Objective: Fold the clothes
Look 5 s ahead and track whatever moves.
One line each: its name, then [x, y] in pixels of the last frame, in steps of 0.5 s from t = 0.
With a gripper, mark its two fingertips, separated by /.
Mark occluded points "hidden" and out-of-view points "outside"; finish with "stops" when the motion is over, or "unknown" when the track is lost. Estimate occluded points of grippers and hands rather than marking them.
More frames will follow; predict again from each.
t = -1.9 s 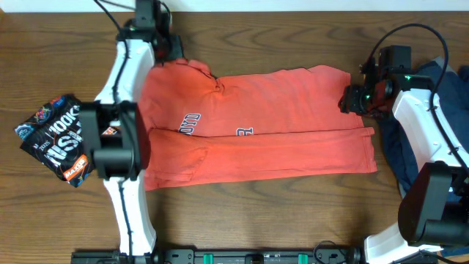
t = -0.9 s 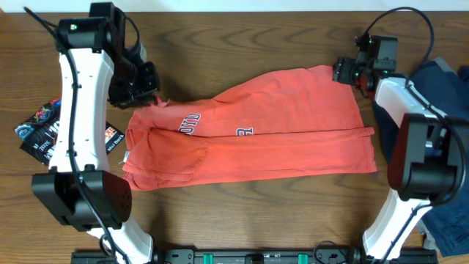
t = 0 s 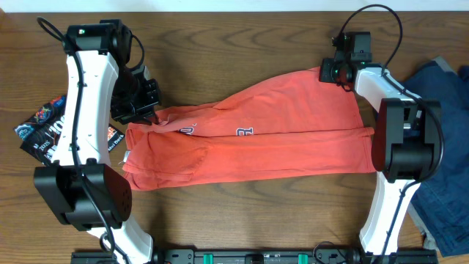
red t-shirt: [258, 133] [256, 135] [245, 147] [245, 147] [245, 147] [245, 147] [245, 147] [245, 147] [245, 147] [245, 147] [251, 132]
robot's left gripper: [155, 123]/[156, 123] [152, 124]/[153, 123] [151, 124]/[152, 123] [150, 123]/[150, 122] [150, 119]/[151, 118] [150, 118]/[151, 118] [150, 118]/[151, 118] [150, 117]/[151, 117] [150, 117]/[151, 117] [150, 117]/[151, 117] [140, 88]/[141, 88]
robot's right gripper: [326, 71]/[326, 71] [339, 81]/[339, 81] [347, 134]/[362, 135] [341, 132]/[363, 135] [332, 136]/[351, 142] [333, 138]/[345, 143] [339, 142]/[341, 142] [353, 138]/[356, 141] [346, 136]/[363, 145] [351, 150]/[351, 150] [376, 82]/[376, 82]

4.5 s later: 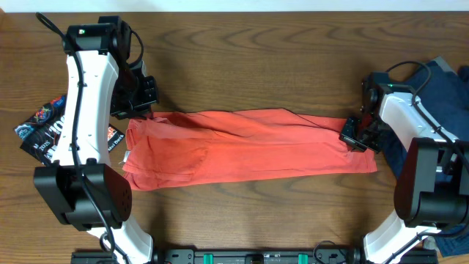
red t-shirt: [245, 147] [251, 132] [256, 133] [257, 142] [256, 148] stops
robot's left gripper: [150, 117]/[151, 117] [140, 88]/[141, 88] [130, 86]/[131, 85] [131, 123]/[132, 123] [140, 163]/[141, 162] [136, 164]/[137, 163] [148, 176]/[149, 175] stops
robot's right gripper: [351, 150]/[351, 150] [376, 82]/[376, 82] [380, 76]/[380, 76] [388, 113]/[388, 113] [390, 143]/[390, 143] [390, 145]/[394, 146] [378, 144]/[380, 145] [373, 145]/[383, 148] [380, 153]/[389, 158] [381, 157]/[381, 158] [378, 147]/[387, 151]

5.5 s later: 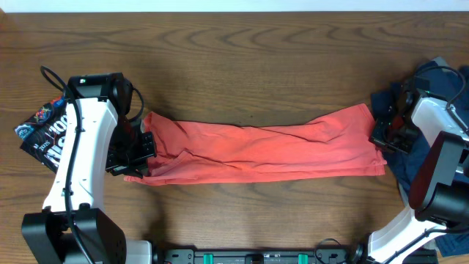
robot's left gripper: [146, 176]/[147, 176] [146, 176]/[147, 176] [146, 176]/[147, 176] [146, 176]/[147, 176] [146, 176]/[147, 176] [146, 176]/[147, 176] [146, 176]/[147, 176] [146, 176]/[147, 176] [135, 178]/[136, 177] [139, 139]/[140, 139] [142, 145]/[156, 139]
robot's right gripper: [379, 149]/[379, 149] [382, 155]/[382, 155] [383, 172]/[383, 172] [379, 148]/[388, 152] [371, 143]/[378, 147] [372, 138]/[372, 139] [372, 140]/[372, 140] [365, 152]/[373, 156] [364, 164]/[372, 168] [364, 163]/[372, 167] [364, 160]/[373, 164]

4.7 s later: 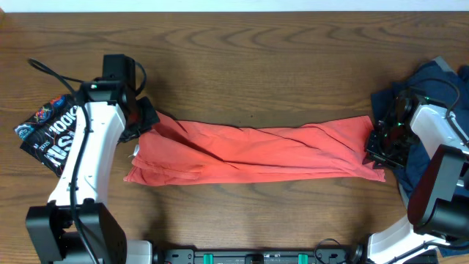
red t-shirt: [255, 151] [255, 151] [255, 151] [255, 151] [255, 151] [255, 151] [255, 151] [242, 151] [222, 152] [217, 152] [216, 152]
robot's left gripper: [142, 128]/[143, 127] [141, 152]/[160, 144] [131, 147]/[153, 136] [127, 151]/[150, 139] [127, 153]/[150, 141] [127, 157]/[151, 146] [127, 161]/[151, 149] [126, 163]/[152, 150] [125, 164]/[152, 151] [125, 164]/[152, 151] [122, 167]/[155, 151]
robot's right gripper: [364, 163]/[372, 166] [366, 157]/[376, 162] [368, 157]/[389, 165] [359, 159]/[381, 167] [364, 152]/[386, 160] [365, 149]/[377, 153] [368, 153]/[368, 153] [328, 133]/[328, 133] [261, 141]/[261, 141] [244, 145]/[248, 144] [251, 144]/[264, 142]

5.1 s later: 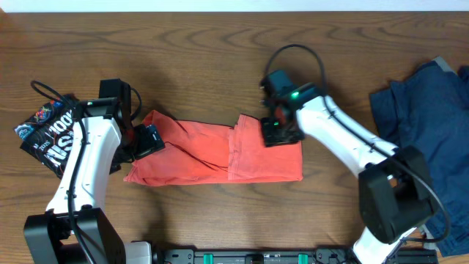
red t-shirt: [215, 152] [216, 152] [217, 152] [213, 151] [203, 149] [209, 148] [215, 149] [217, 150] [217, 150] [219, 151] [229, 156]
robot's left gripper: [121, 166]/[156, 150] [128, 150]/[161, 141] [149, 155]/[162, 151] [145, 148]/[146, 147] [132, 125]/[133, 124] [204, 133]/[206, 133] [223, 143]/[234, 144] [157, 95]/[179, 88] [137, 119]/[157, 109] [134, 124]/[154, 113] [134, 124]/[154, 112]
robot's right gripper: [266, 143]/[280, 141] [301, 139]/[316, 140] [302, 139]/[318, 139] [314, 138]/[330, 139] [337, 136]/[352, 139] [338, 138]/[354, 141] [338, 138]/[354, 141] [283, 129]/[294, 128] [221, 160]/[231, 153] [202, 173]/[222, 154] [224, 163]/[224, 163]

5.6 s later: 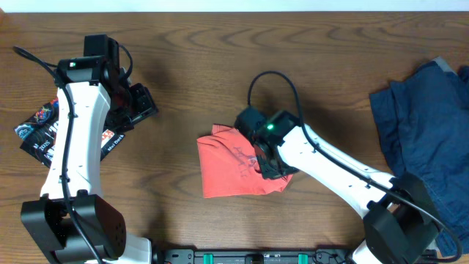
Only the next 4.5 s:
red t-shirt: [240, 162] [243, 160] [243, 161] [243, 162] [243, 162] [243, 163] [245, 163] [254, 160] [256, 160] [258, 160]
robot's left gripper: [134, 125]/[155, 114] [142, 120]/[166, 110] [180, 124]/[204, 120] [194, 139]/[217, 137] [191, 151]/[215, 149] [191, 151]/[215, 149] [191, 150]/[215, 148] [191, 151]/[215, 148] [196, 159]/[220, 155] [200, 129]/[224, 125]
robot's right gripper: [281, 171]/[288, 169] [302, 162]/[308, 161] [256, 169]/[264, 165] [271, 173]/[271, 173] [310, 157]/[310, 157] [264, 159]/[274, 154] [265, 173]/[267, 172] [298, 154]/[300, 153] [295, 137]/[309, 134] [304, 136]/[320, 134]

